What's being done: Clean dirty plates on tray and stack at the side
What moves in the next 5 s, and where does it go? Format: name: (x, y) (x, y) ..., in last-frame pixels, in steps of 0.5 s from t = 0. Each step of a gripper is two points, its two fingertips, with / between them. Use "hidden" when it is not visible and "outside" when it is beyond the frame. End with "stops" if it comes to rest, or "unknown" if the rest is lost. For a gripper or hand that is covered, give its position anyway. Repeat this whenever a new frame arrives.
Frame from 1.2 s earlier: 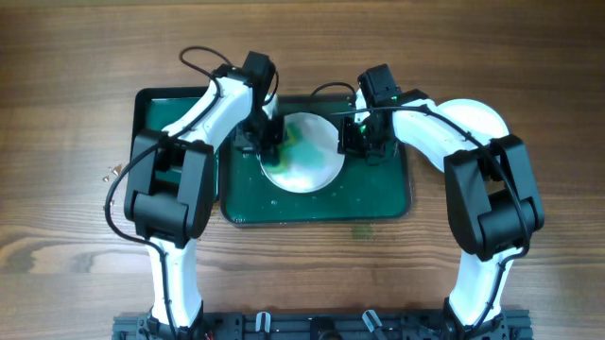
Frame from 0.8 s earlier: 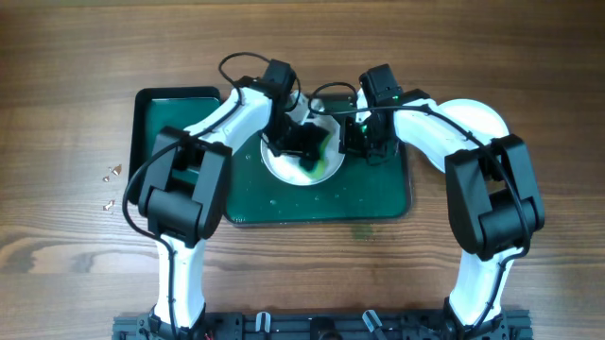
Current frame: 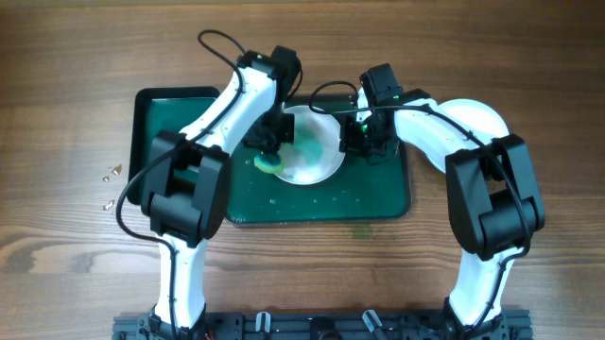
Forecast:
white plate: (304, 145) (319, 145) (342, 145) (373, 133) (406, 129) (439, 126) (460, 134) (465, 138) stops
green and yellow sponge: (268, 160) (263, 139) (257, 128) (257, 128) (257, 128) (257, 128) (257, 128) (230, 137) (193, 151) (195, 155) (196, 149)
robot's left gripper: (272, 151)/(272, 151) (258, 118)/(258, 118) (259, 117)/(260, 117) (260, 117)/(260, 117) (260, 117)/(260, 117) (260, 117)/(260, 117) (260, 117)/(260, 117) (219, 114)/(220, 114) (195, 143)/(195, 143) (161, 147)/(206, 142) (139, 116)/(192, 110)
robot's right gripper: (342, 149)/(342, 149) (356, 156)/(356, 156) (384, 137)/(384, 137) (374, 129)/(374, 129) (362, 145)/(362, 145) (456, 124)/(456, 124) (496, 157)/(506, 164) (451, 117)/(469, 129) (403, 126)/(426, 132) (398, 126)/(438, 134) (443, 115)/(498, 110)

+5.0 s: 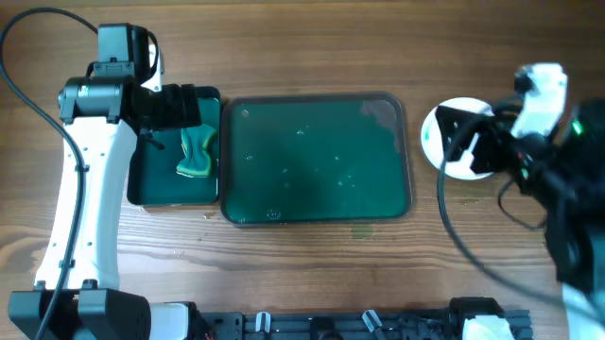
robot's left gripper: (139, 116)/(192, 110) (139, 116)/(192, 110) (139, 116)/(192, 110) (139, 117)/(192, 110) (139, 117)/(192, 110) (139, 117)/(192, 110) (145, 87)/(200, 84) (169, 160)/(221, 169) (170, 175)/(220, 182) stops
robot's right gripper: (440, 112)/(494, 108) (455, 120)/(515, 115) (455, 150)/(516, 142) (426, 175)/(477, 165) (420, 179)/(470, 169) stops

